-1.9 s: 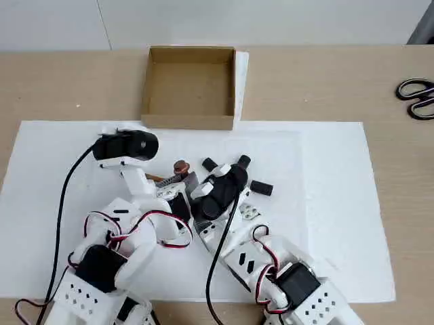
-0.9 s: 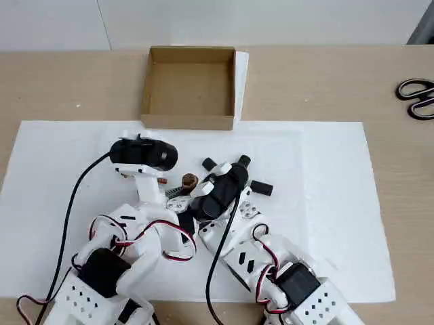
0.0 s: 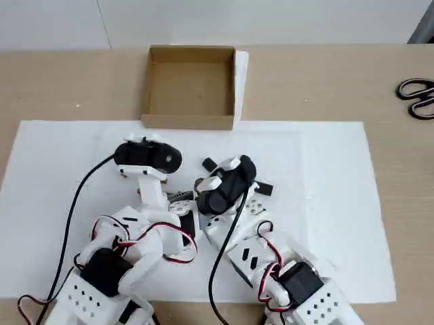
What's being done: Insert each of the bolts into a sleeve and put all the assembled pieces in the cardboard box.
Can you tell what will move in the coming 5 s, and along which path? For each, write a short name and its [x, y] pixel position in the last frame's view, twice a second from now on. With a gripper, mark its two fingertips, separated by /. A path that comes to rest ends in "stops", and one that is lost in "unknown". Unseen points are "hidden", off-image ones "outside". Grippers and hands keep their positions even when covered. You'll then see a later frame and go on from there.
copper bolt: [203, 193] [213, 189] [222, 185] [226, 160] [225, 122] hidden hidden hidden [200, 96] [199, 96] hidden
left gripper: [190, 194]/[201, 202] [166, 188]/[178, 194] [142, 183]/[156, 186] [132, 182]/[147, 184] [131, 185]/[148, 186] [130, 187]/[148, 188] [130, 189]/[148, 189] stops
right gripper: [201, 205]/[212, 197] [209, 200]/[221, 192] [217, 194]/[229, 187] [220, 169]/[233, 163] [220, 130]/[233, 126] [217, 111]/[229, 107] [210, 104]/[222, 101] [206, 101]/[221, 97] [212, 114]/[231, 108] [217, 140]/[235, 134] [206, 159]/[224, 152]

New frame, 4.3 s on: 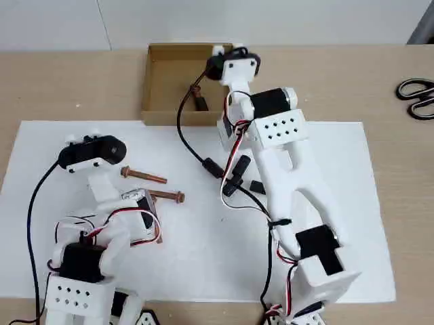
left gripper: [130, 192]/[148, 192] [130, 192]/[148, 192] [130, 192]/[148, 192] [130, 192]/[148, 192] [130, 192]/[148, 192] [130, 192]/[148, 192] [130, 192]/[148, 192] [127, 188]/[144, 189] [119, 181]/[136, 180] [111, 173]/[128, 170] [118, 180]/[136, 178]
right gripper: [222, 131]/[240, 126] [210, 152]/[228, 146] [202, 166]/[220, 158] [202, 171]/[219, 161] [207, 171]/[224, 161] [206, 172]/[220, 163] [206, 171]/[218, 164] [215, 168]/[226, 161] [232, 162]/[244, 156] [250, 156]/[262, 151] [259, 164]/[271, 160]

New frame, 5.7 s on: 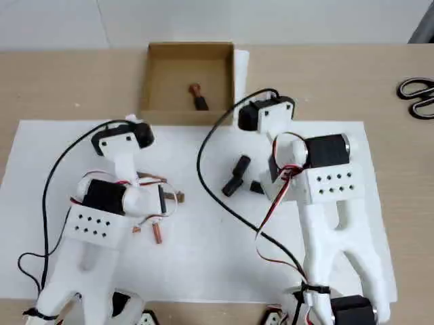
copper bolt: [155, 219] [155, 219] [155, 219] [155, 219] [155, 219] [155, 219] [155, 219] [155, 219] [155, 219] [148, 221] [142, 209]
left gripper: [134, 196]/[153, 196] [139, 199]/[157, 197] [142, 202]/[159, 200] [135, 199]/[153, 196] [138, 202]/[156, 200] [140, 205]/[158, 203] [143, 208]/[161, 205] [143, 211]/[161, 208] [140, 214]/[159, 211] [140, 214]/[152, 212] [135, 201]/[147, 199]

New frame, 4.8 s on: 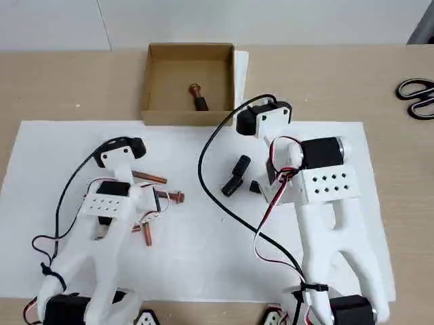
black sleeve: hidden hidden hidden hidden hidden [223, 209] [208, 216] [203, 217] stops
copper bolt: [145, 222] [138, 190] [133, 191] [132, 204] [129, 189] [133, 173] [167, 164] [185, 172] [182, 174] [185, 177] [185, 167]
left gripper: [138, 214]/[150, 212] [130, 181]/[142, 179] [125, 180]/[137, 177] [123, 189]/[135, 186] [122, 183]/[135, 180] [125, 165]/[138, 162] [160, 157]/[173, 155] [176, 164]/[190, 163] [174, 167]/[187, 165] [178, 171]/[190, 170] [177, 160]/[190, 159]
right gripper: [265, 184]/[277, 181] [265, 184]/[277, 181] [257, 199]/[269, 193] [259, 216]/[271, 209] [239, 216]/[251, 208] [218, 216]/[230, 208] [204, 224]/[215, 215] [199, 225]/[210, 216] stops

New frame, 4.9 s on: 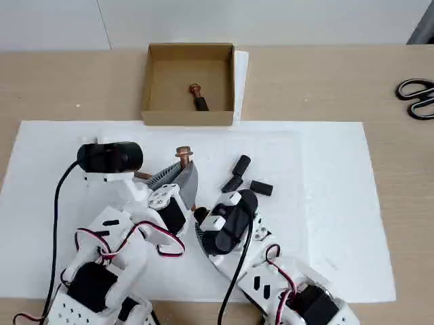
black sleeve: [202, 216] [203, 216] [209, 211] [219, 204] [224, 203] [228, 202] stops
copper bolt: [187, 170] [176, 157] [172, 172] [173, 201] [172, 208] [171, 215] [171, 221] [174, 225] [176, 225] [178, 229] [173, 229]
left gripper: [180, 162]/[192, 162] [168, 149]/[180, 147] [165, 165]/[177, 164] [166, 195]/[179, 194] [166, 201]/[178, 201] [165, 207]/[177, 207] [166, 213]/[178, 213] [168, 218]/[180, 218] [170, 217]/[184, 217] [170, 217]/[189, 218] [165, 214]/[186, 214]
right gripper: [197, 223]/[209, 215] [197, 223]/[209, 215] [204, 218]/[216, 210] [213, 211]/[225, 203] [217, 208]/[230, 201] [222, 206]/[234, 198] stops

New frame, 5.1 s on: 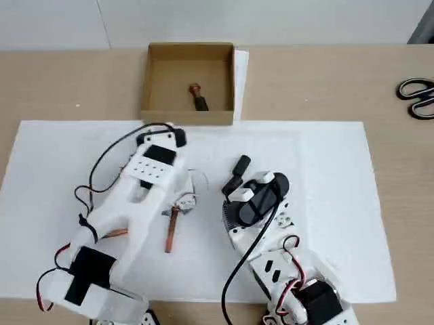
black sleeve: [231, 201] [231, 201] [231, 201] [231, 201] [231, 201] [228, 202] [225, 203] stops
copper bolt: [172, 229] [173, 229] [173, 230] [173, 229] [168, 230] [175, 209] [182, 188] [179, 172] [177, 161] [185, 169] [193, 176]
left gripper: [163, 213]/[185, 213] [162, 219]/[184, 220] [160, 221]/[183, 222] [161, 221]/[183, 221] [160, 220]/[174, 220] [166, 197]/[179, 195] [172, 173]/[184, 171] [167, 161]/[180, 157] [166, 153]/[179, 147] [174, 159]/[188, 154] [182, 166]/[196, 162]
right gripper: [224, 204]/[237, 197] [224, 204]/[237, 197] [224, 204]/[237, 197] [224, 204]/[237, 197] [224, 204]/[237, 197] [222, 207]/[234, 199] [220, 210]/[232, 202] stops

